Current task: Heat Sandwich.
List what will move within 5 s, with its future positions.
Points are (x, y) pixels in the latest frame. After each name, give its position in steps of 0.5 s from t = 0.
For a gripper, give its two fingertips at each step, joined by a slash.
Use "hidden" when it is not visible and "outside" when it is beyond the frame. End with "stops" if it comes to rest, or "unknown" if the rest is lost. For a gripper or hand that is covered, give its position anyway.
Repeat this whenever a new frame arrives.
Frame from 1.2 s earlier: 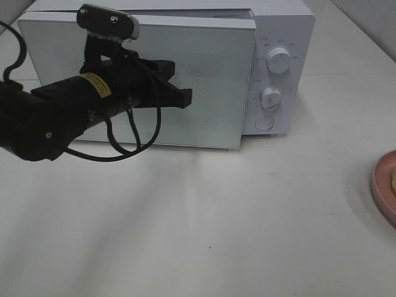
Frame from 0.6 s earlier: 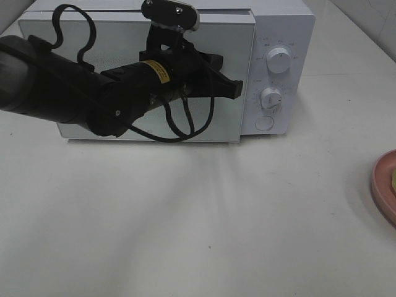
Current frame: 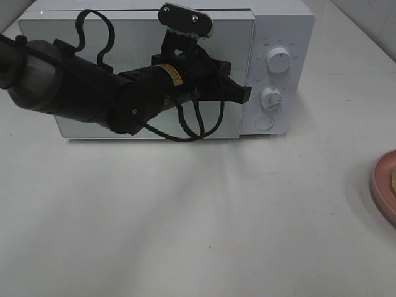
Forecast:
black gripper: (249, 94)/(230, 67) (255, 86)/(235, 61) (252, 86)/(231, 62) (232, 113)/(217, 89) (212, 141)/(202, 115) (189, 167)/(184, 139) (97, 159)/(89, 118) outside outside outside outside

